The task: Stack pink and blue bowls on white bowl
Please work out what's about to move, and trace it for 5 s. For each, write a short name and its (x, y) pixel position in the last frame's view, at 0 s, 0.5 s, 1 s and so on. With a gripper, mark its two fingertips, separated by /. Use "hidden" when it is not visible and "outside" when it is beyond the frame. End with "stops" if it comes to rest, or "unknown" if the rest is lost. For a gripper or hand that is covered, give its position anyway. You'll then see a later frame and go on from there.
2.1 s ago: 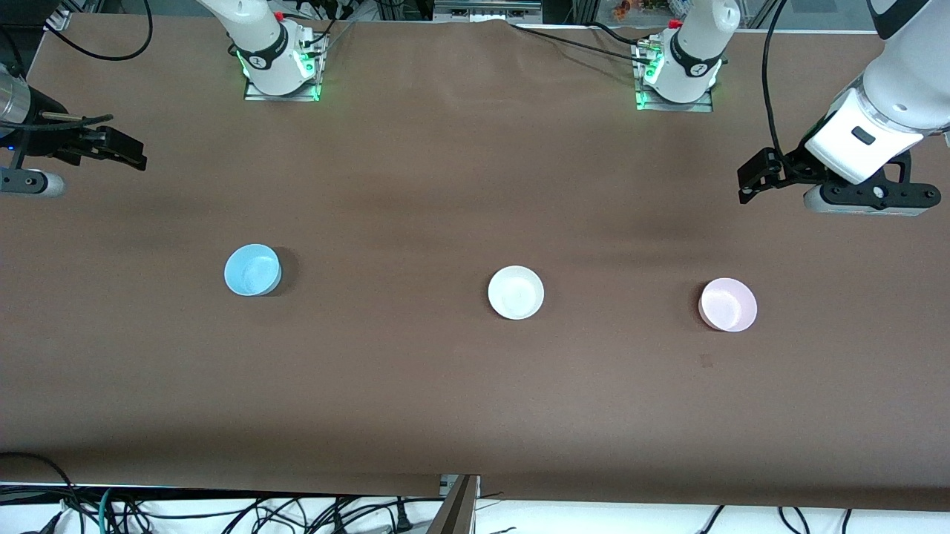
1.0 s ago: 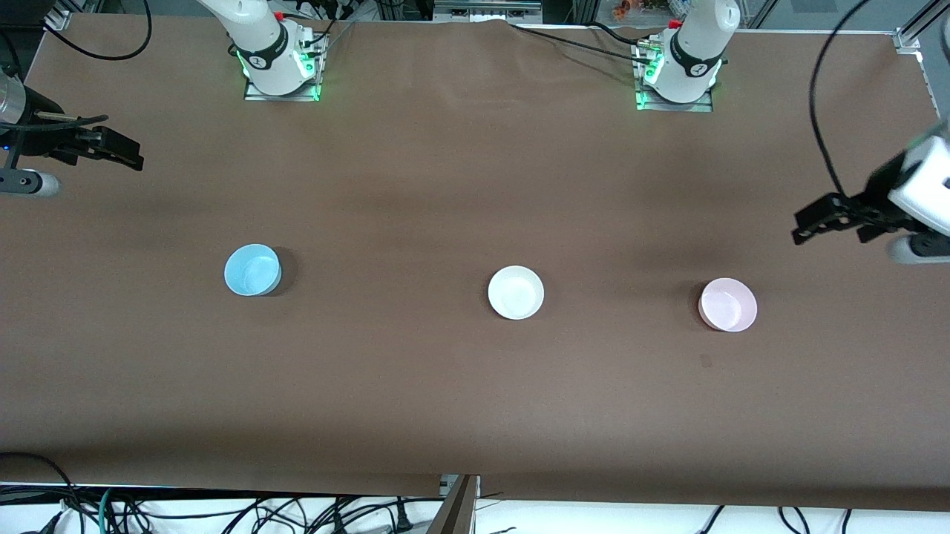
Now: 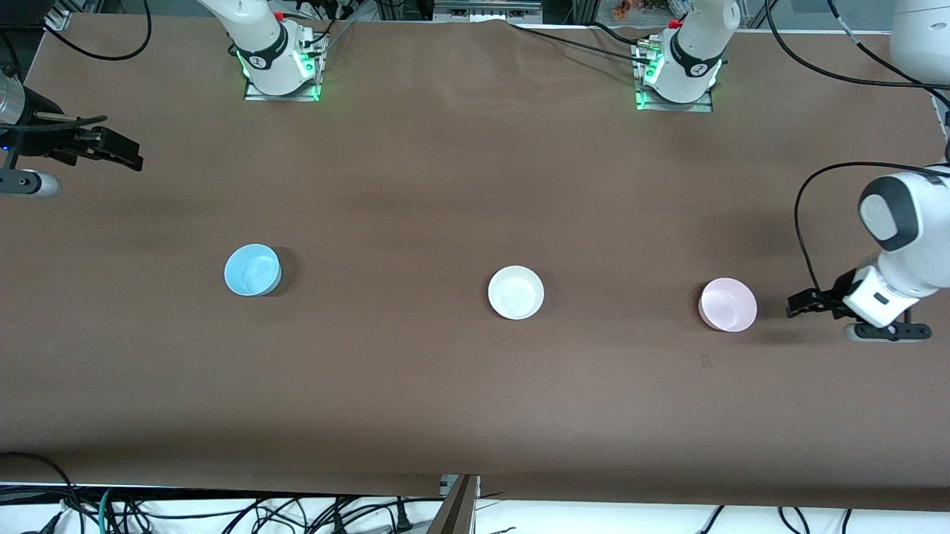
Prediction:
pink bowl: (727, 304) (727, 304) (727, 304) (727, 304) (726, 305) (724, 306) (722, 311) (679, 304) (583, 277) (543, 278) (525, 276)
robot's left gripper: (789, 314)/(832, 314) (752, 307)/(791, 306) (734, 306)/(771, 304) (736, 306)/(764, 305) (740, 306)/(755, 306) (747, 307)/(748, 307) (747, 311)/(747, 311) (706, 303)/(708, 303) (608, 271)/(609, 271) (562, 271)/(563, 270) (548, 266)/(549, 265)
robot's right gripper: (77, 160)/(137, 165) (78, 161)/(138, 166) (78, 161)/(138, 166) (78, 161)/(138, 166) (77, 161)/(137, 166) (90, 179)/(147, 185) (106, 203)/(161, 208) (141, 243)/(189, 247) (160, 259)/(205, 263) (182, 271)/(224, 275) (198, 275)/(234, 280)

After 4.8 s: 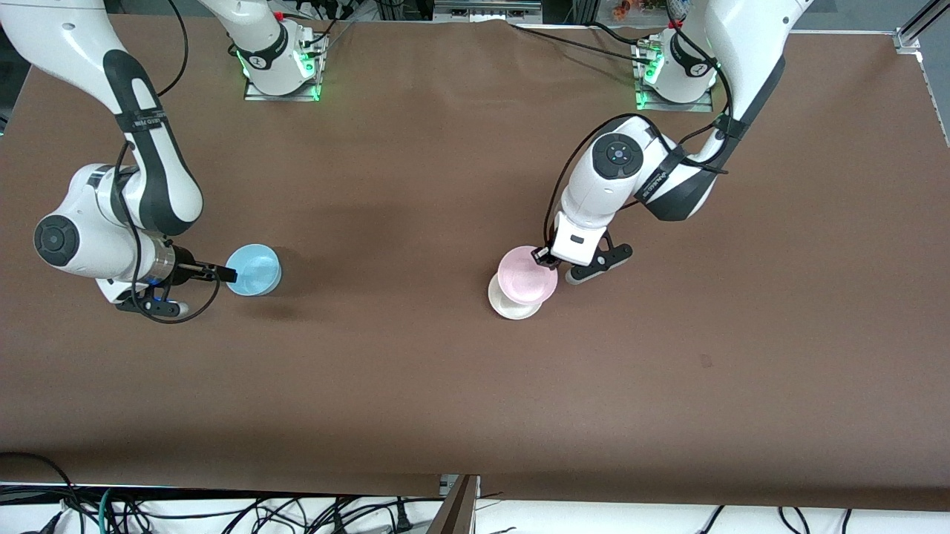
pink bowl: (527, 276) (521, 277) (518, 285) (518, 291) stops
blue bowl: (252, 270) (252, 270) (252, 270) (252, 270) (252, 270) (252, 270) (252, 270) (251, 273) (298, 277) (383, 282) (469, 298)
robot's left gripper: (550, 265)/(551, 265) (542, 266)/(543, 265) (537, 273)/(538, 273) (538, 279)/(539, 278) (534, 283)/(535, 282) (527, 290)/(540, 282) (541, 306)/(560, 292) (550, 277)/(573, 259) (584, 218)/(618, 200) (766, 231)/(804, 216) (801, 233)/(847, 224)
robot's right gripper: (194, 273)/(232, 277) (206, 274)/(240, 279) (212, 270)/(245, 275) (216, 268)/(248, 271) (220, 268)/(245, 271) (219, 268)/(244, 271) (225, 270)/(238, 271) (231, 271)/(232, 271) (272, 277)/(273, 277) (364, 278)/(365, 278) (451, 292)/(452, 293)

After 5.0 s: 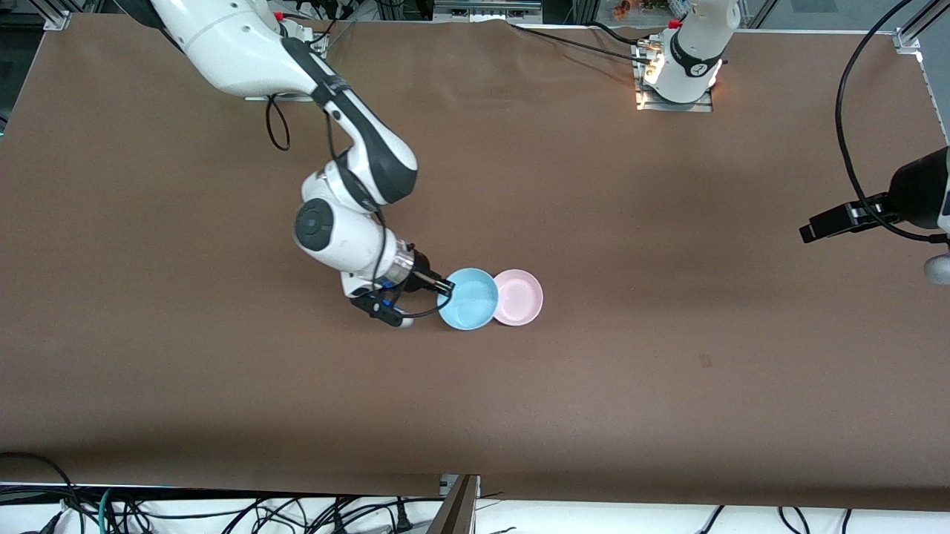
blue bowl: (468, 298) (485, 298) (503, 297) (511, 296) stops
robot's left gripper: (803, 234)/(849, 223) (791, 220)/(840, 214) (778, 208)/(829, 203) (786, 216)/(838, 215) (784, 214)/(842, 213) (761, 212)/(822, 213) (765, 201)/(826, 201) (767, 195)/(827, 196) (767, 196)/(829, 197) (774, 188)/(838, 189) (762, 183)/(826, 185)
robot's right gripper: (447, 291)/(449, 292) (479, 295)/(480, 296) (491, 288)/(492, 288) (489, 289)/(490, 289) (489, 288)/(490, 288) (489, 288)/(490, 289) (489, 289)/(495, 292) (473, 286)/(503, 300) (436, 287)/(474, 300) (284, 269)/(334, 266) (128, 199)/(188, 199)

